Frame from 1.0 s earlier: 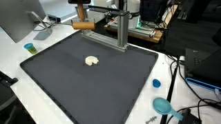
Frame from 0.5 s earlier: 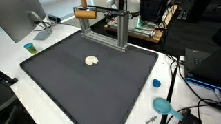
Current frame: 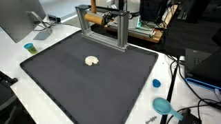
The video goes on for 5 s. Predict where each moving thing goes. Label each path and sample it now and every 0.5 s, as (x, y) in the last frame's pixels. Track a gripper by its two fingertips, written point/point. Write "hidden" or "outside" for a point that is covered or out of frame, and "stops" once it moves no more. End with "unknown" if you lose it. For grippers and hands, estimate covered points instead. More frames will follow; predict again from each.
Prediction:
wooden dough roller: (94, 14) (99, 16) (104, 18) (108, 18) (111, 19) (111, 20) (109, 19) (111, 21) stops
gripper: outside outside/(107, 1) (98, 1)/(104, 2) outside outside (108, 2)/(114, 4) (106, 2)/(116, 4) (104, 2)/(114, 5) (103, 1)/(111, 4) (104, 2)/(112, 3) (102, 0)/(112, 3)

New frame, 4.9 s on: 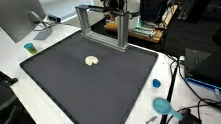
gripper: (102, 1)/(111, 3) outside/(113, 1) outside/(115, 2) (105, 1)/(114, 3) outside/(113, 2) (102, 4)/(112, 6) (104, 2)/(113, 5) (107, 2)/(115, 4) (106, 4)/(113, 5) (106, 3)/(113, 4) outside

